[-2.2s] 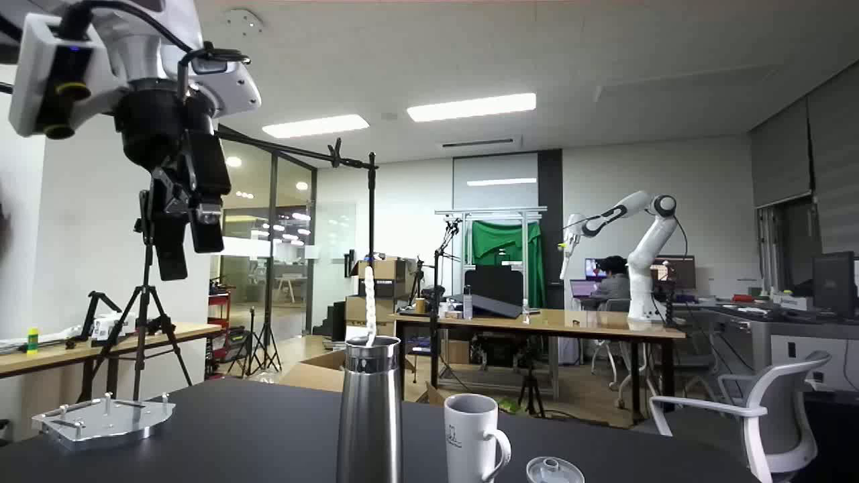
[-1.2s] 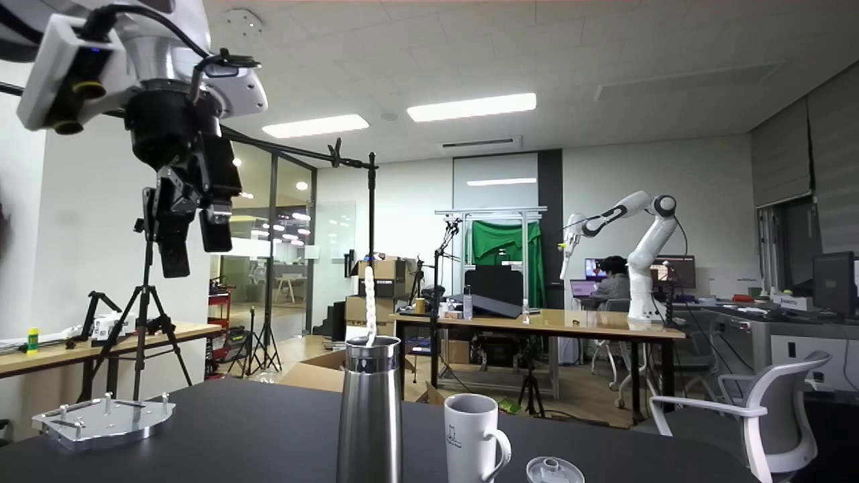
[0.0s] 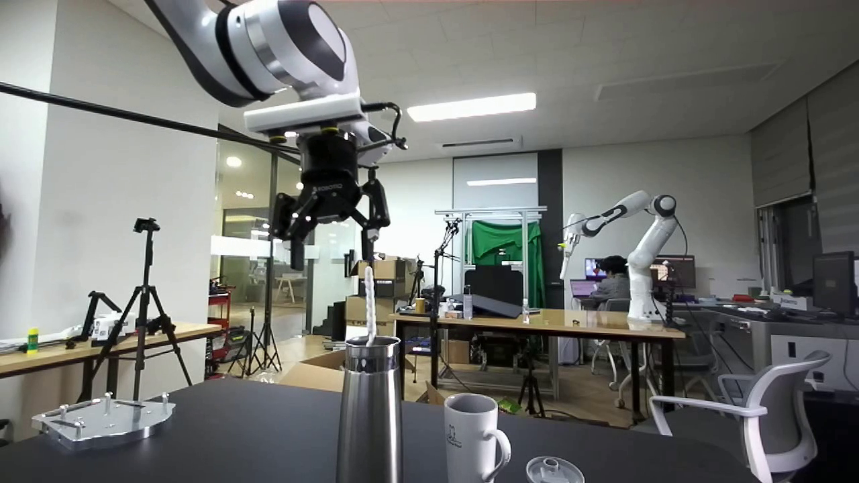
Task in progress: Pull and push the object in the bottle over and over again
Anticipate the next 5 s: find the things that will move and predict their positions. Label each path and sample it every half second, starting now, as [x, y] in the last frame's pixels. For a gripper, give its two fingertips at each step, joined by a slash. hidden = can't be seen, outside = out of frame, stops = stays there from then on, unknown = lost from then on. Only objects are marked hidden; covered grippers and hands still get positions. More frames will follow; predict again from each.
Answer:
white twisted stick: [370, 330] [370, 330] [370, 330] [370, 330] [370, 330] [370, 330] [370, 330] [370, 329] [370, 329] [372, 306] [372, 289]
gripper: [366, 262]/[301, 270] [403, 271]/[344, 276] [392, 283]/[338, 286] [391, 289]/[339, 293] [391, 288]/[340, 293] [389, 295]/[343, 299] [381, 305]/[361, 307] [377, 308]/[369, 309] [377, 305]/[368, 305] [377, 291]/[369, 292] [380, 251]/[371, 252]

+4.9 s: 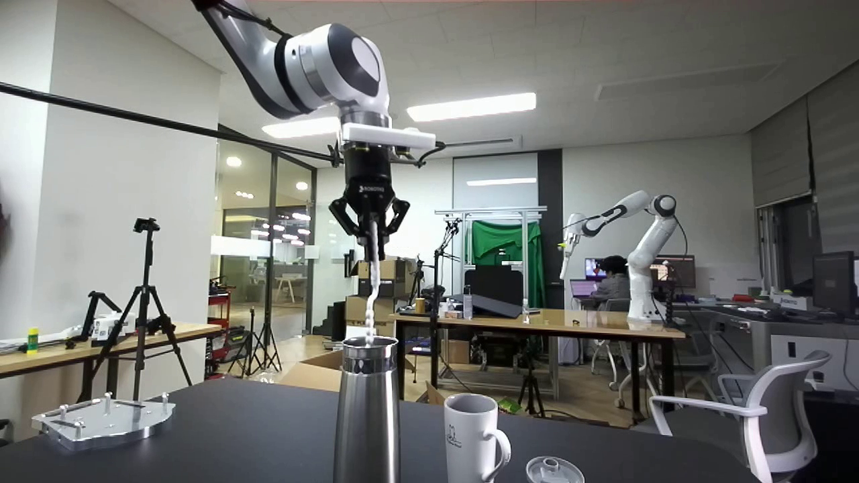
white twisted stick: [373, 290] [369, 291] [362, 330] [367, 287] [361, 330] [365, 321] [370, 294] [364, 333] [365, 315] [361, 305] [364, 304]
gripper: [380, 261]/[371, 262] [373, 265]/[365, 266] [366, 306]/[358, 306] [374, 255]/[366, 256] [366, 307]/[358, 307] [372, 294]/[364, 294] [375, 260]/[368, 260] [370, 314]/[362, 314] [371, 284]/[364, 284] [367, 276]/[359, 276] [363, 315]/[355, 314]

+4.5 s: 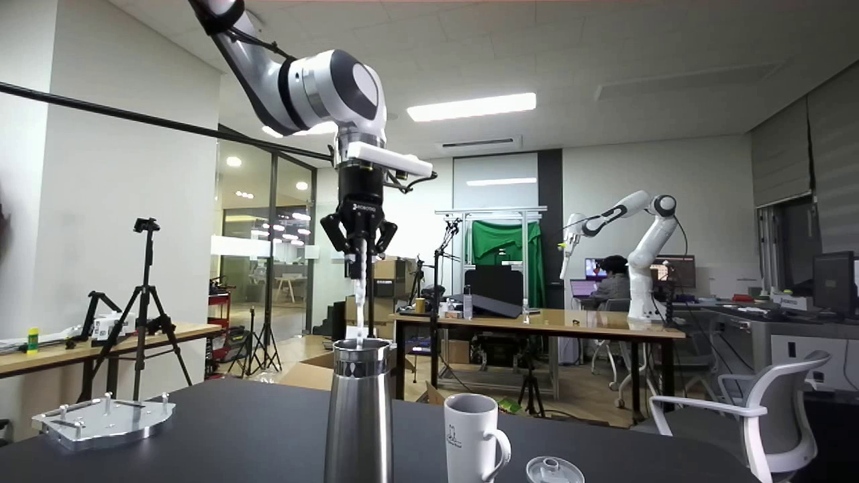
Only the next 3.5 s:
white twisted stick: [361, 305] [365, 304] [368, 304] [371, 305] [364, 335] [368, 319] [365, 323] [358, 337]
gripper: [366, 279]/[358, 279] [363, 315]/[355, 314] [371, 298]/[363, 298] [373, 279]/[365, 279] [366, 315]/[358, 315] [368, 301]/[360, 301] [369, 273]/[362, 273] [362, 314]/[354, 314]

